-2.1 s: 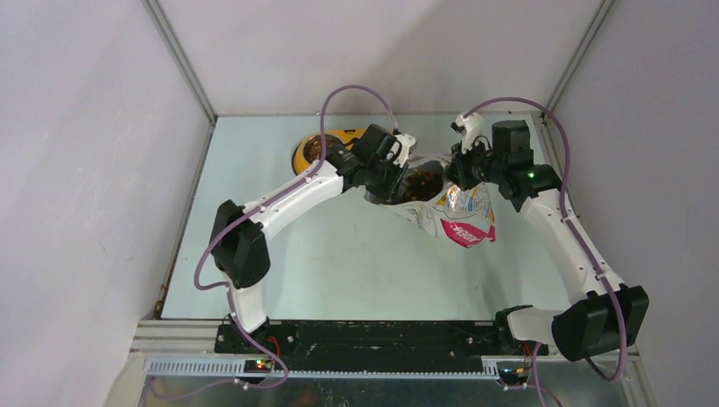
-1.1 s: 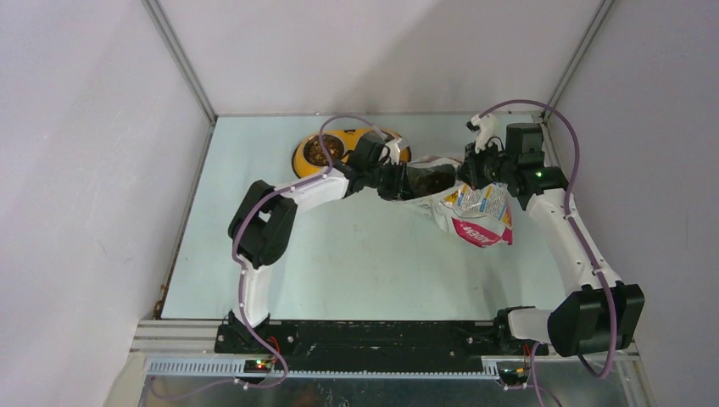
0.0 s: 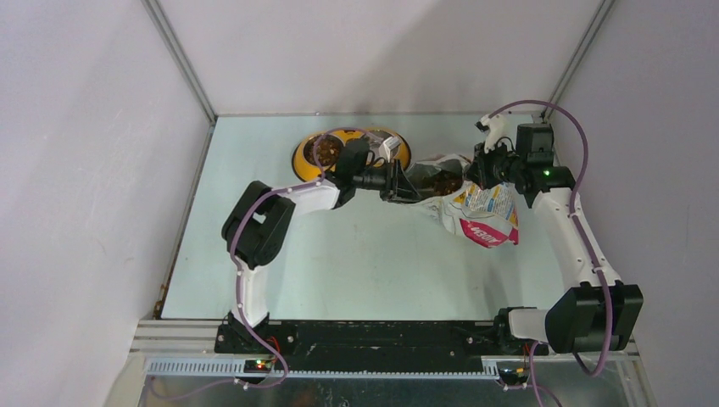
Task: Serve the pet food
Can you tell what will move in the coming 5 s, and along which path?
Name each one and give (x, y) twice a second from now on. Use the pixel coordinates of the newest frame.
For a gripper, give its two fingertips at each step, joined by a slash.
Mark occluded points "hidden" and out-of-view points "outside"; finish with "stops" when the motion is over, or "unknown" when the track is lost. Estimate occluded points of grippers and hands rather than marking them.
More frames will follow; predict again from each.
clear plastic scoop: (434, 181) (428, 181) (424, 180) (420, 180) (420, 183) (419, 185) (419, 189) (419, 187) (418, 184) stops
robot's left gripper: (421, 201)/(423, 199) (409, 192)/(411, 190) (400, 187)/(402, 185) (402, 185)/(402, 182) (405, 190)/(406, 188) (407, 194)/(409, 191) (409, 196)/(411, 194) (406, 194)/(407, 191) (398, 189)/(400, 187) stops
robot's right gripper: (466, 174)/(466, 174) (466, 175)/(466, 175) (466, 175)/(466, 175) (457, 175)/(457, 175) (445, 180)/(445, 180) (439, 183)/(439, 183) (435, 186)/(435, 186) (441, 183)/(441, 183) (448, 179)/(448, 179) (456, 177)/(456, 177) (463, 175)/(463, 175)

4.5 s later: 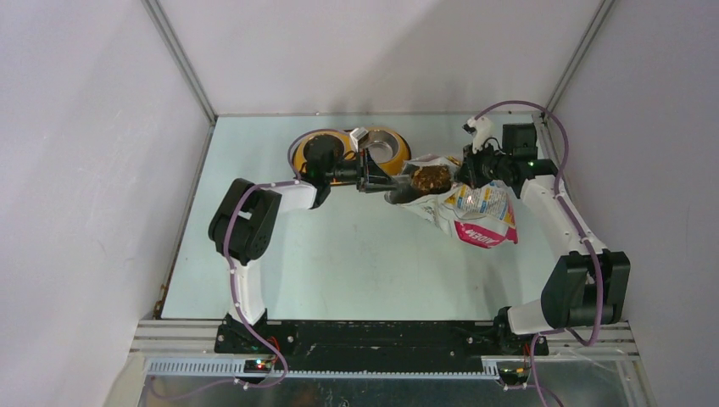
clear plastic scoop: (419, 180) (419, 178) (418, 176) (416, 175) (412, 173) (411, 171) (409, 168) (405, 163) (399, 154) (396, 149) (390, 143)
robot's left gripper: (397, 186)/(398, 183) (395, 185)/(396, 183) (395, 184)/(395, 181) (393, 183)/(394, 181) (390, 184)/(391, 181) (388, 178)/(389, 176) (388, 178)/(388, 176) (384, 173)/(384, 171) (377, 167)/(377, 165) (374, 159)/(374, 156) (372, 155)/(372, 152)
robot's right gripper: (457, 177)/(457, 177) (464, 175)/(464, 175) (466, 174)/(466, 174) (470, 173)/(470, 173) stops

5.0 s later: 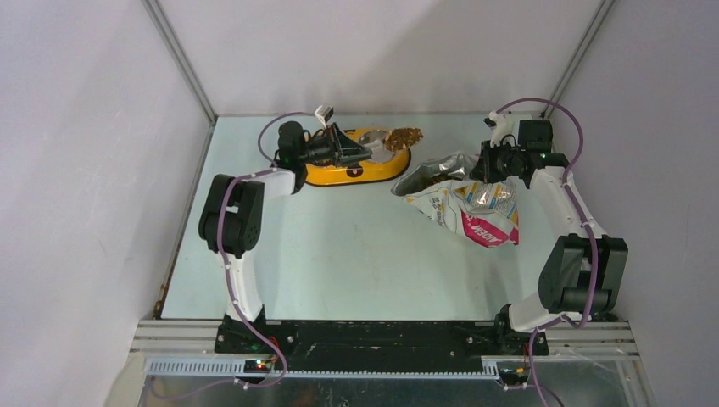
clear plastic scoop: (390, 143) (384, 143) (379, 143) (375, 143) (373, 145) (371, 146) stops
robot's left gripper: (371, 154)/(372, 152) (369, 153)/(369, 150) (364, 150)/(365, 147) (359, 152)/(360, 149) (358, 154)/(359, 151) (358, 155)/(359, 152) (356, 156)/(358, 152) (354, 157)/(356, 154) (353, 155)/(356, 152) (353, 151)/(356, 149) (353, 147)/(357, 145)

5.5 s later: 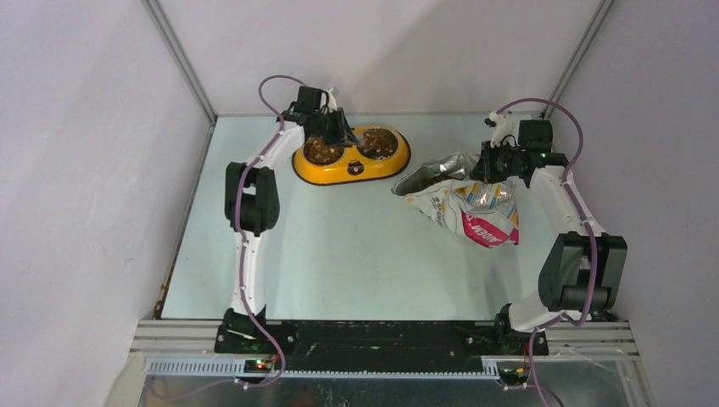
clear plastic scoop: (363, 143) (361, 141) (360, 141) (359, 141) (359, 141) (358, 139) (356, 134) (353, 129) (357, 140) (360, 156) (345, 154)

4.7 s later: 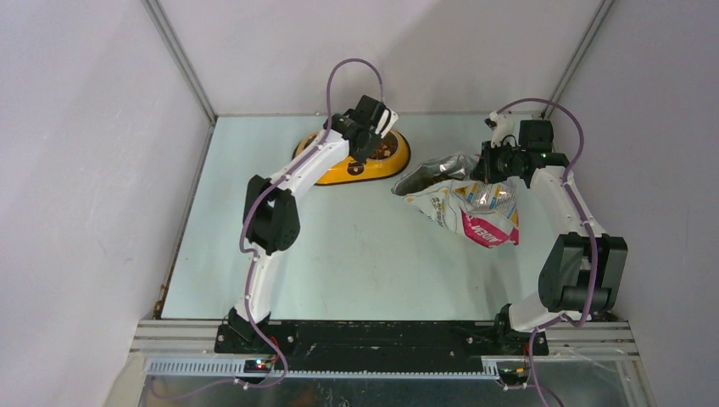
clear plastic scoop: (361, 161) (330, 147) (300, 133) (285, 139) (273, 150) (266, 159) (267, 163) (269, 169) (272, 177) stops
robot's left gripper: (355, 153)/(360, 157) (345, 135)/(350, 138) (295, 139)/(300, 137) (269, 152)/(271, 148) (263, 163)/(265, 159) (263, 169)/(265, 165) (263, 173)/(265, 166) (260, 180)/(267, 164) (257, 186)/(268, 164) (256, 158)/(272, 142) (316, 131)/(334, 148)

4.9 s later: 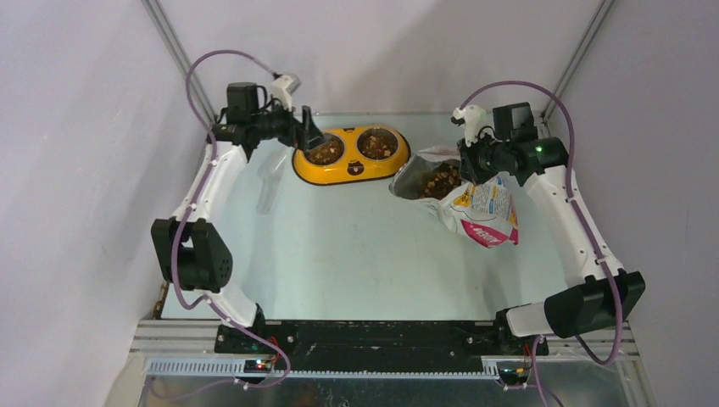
printed pet food bag: (461, 196) (448, 206) (458, 211) (458, 211) (459, 211) (464, 205) (468, 199) (470, 197) (467, 199) (460, 202) (458, 202)
robot's left gripper: (306, 130)/(326, 139) (357, 144)/(362, 178) (402, 156)/(393, 188) (420, 186)/(407, 204) (422, 196)/(417, 203) (425, 186)/(425, 186) (433, 154)/(433, 154) (435, 148)/(435, 148) (433, 148)/(433, 148) (416, 152)/(416, 152) (377, 156)/(378, 160)
robot's right gripper: (459, 174)/(459, 174) (459, 184)/(459, 184) (481, 184)/(481, 184) (482, 182)/(482, 182) (480, 183)/(480, 183) (480, 181)/(484, 177) (478, 202)/(504, 171) (490, 222)/(515, 194) (486, 205)/(495, 196) (489, 211)/(489, 211) (497, 198)/(497, 198)

